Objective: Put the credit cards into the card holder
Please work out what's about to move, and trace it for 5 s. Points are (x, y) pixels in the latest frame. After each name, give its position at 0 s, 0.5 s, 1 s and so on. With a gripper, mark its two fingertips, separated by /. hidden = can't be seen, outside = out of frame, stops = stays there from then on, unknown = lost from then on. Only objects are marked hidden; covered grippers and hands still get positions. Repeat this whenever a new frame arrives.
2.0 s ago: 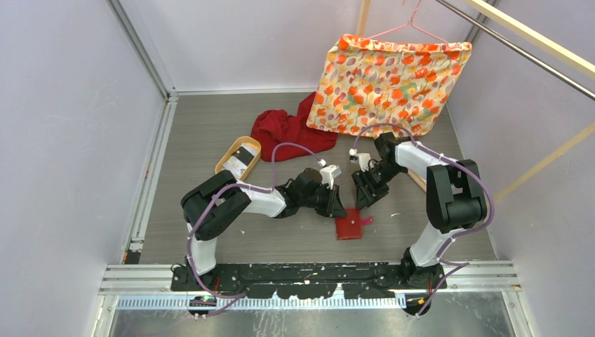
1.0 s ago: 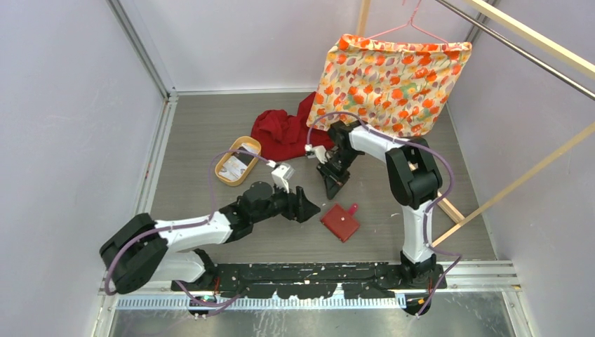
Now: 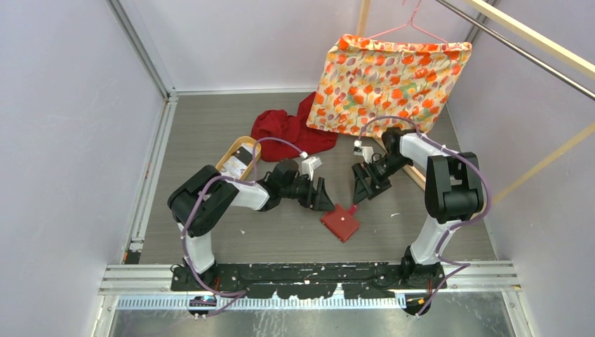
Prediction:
robot's left gripper: (325, 204)/(335, 208) (328, 208)/(335, 210) (329, 208)/(335, 209) (329, 208)/(335, 210) (331, 208)/(335, 209) (329, 212)/(332, 212) (330, 212)/(331, 212) (330, 212)/(331, 212) (327, 212)/(331, 212) (316, 214)/(320, 213) (321, 225)/(323, 224)
robot's right gripper: (355, 202)/(368, 198) (354, 202)/(358, 201) (354, 204)/(356, 203) (354, 206)/(354, 206) (352, 207)/(352, 207) (347, 208)/(347, 208) (344, 215)/(344, 214) (342, 218)/(342, 218) stops

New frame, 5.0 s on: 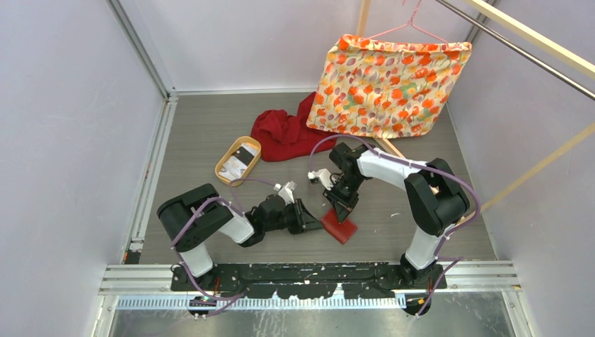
robot's left gripper: (321, 225)/(323, 225) (325, 227)/(327, 226) (327, 225)/(329, 224) (329, 226)/(331, 224) (331, 225)/(333, 224) (330, 226)/(333, 224) (315, 209)/(326, 211) (272, 170)/(297, 183) (250, 174)/(273, 190) (240, 177)/(262, 192) (237, 179)/(259, 194)
robot's right gripper: (340, 221)/(340, 221) (341, 222)/(341, 221) (344, 220)/(344, 219) (345, 222)/(345, 222) (346, 224)/(346, 224) (344, 227)/(344, 226) (351, 196)/(364, 175) (388, 165)/(416, 147) (400, 157)/(434, 139) stops

